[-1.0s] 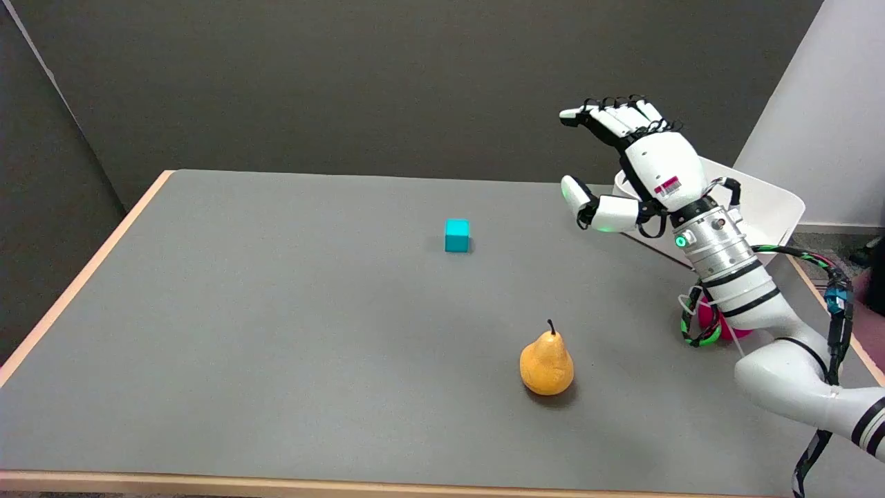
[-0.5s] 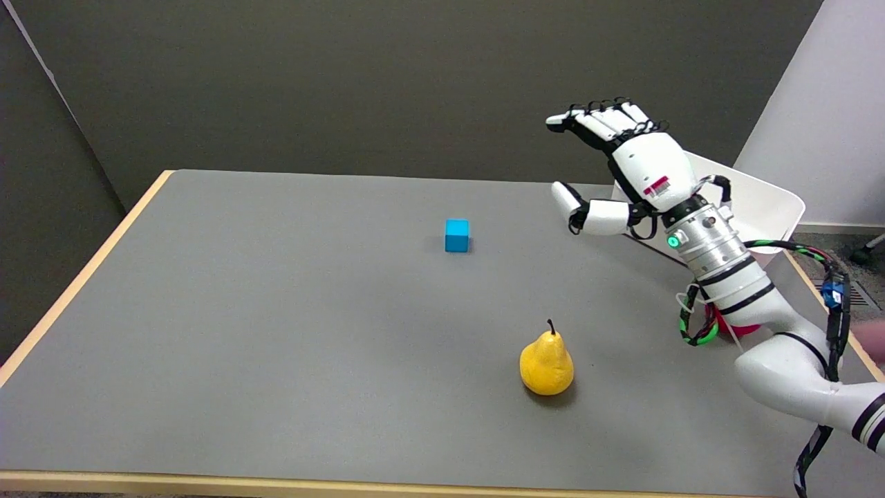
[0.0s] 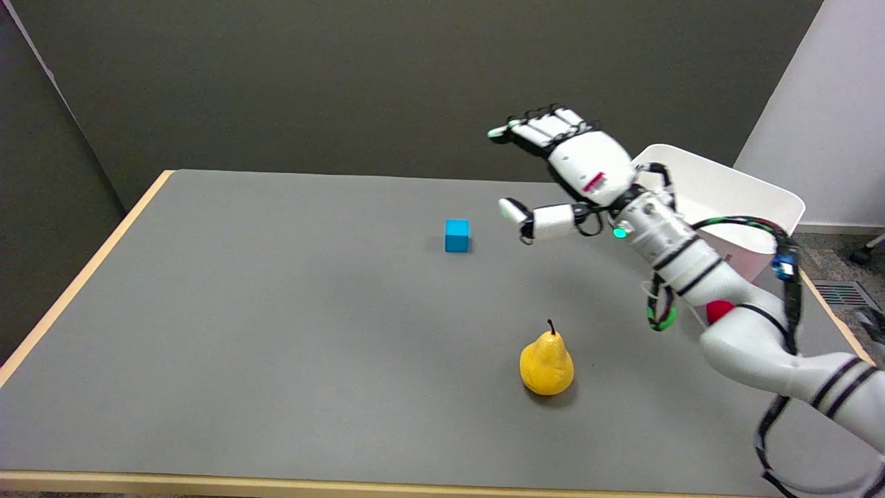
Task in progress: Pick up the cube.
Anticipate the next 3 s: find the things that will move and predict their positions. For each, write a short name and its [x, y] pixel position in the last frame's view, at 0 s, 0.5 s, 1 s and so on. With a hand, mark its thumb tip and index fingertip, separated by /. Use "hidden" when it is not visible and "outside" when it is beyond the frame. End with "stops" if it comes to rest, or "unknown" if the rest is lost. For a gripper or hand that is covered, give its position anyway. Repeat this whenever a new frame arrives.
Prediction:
white five-fingered robot hand: [502, 203]/[489, 134] [478, 221]/[467, 159] [454, 238]/[445, 185] [439, 248]/[430, 200] [442, 252]/[434, 207] [452, 251]/[450, 218] [451, 249]/[448, 217]

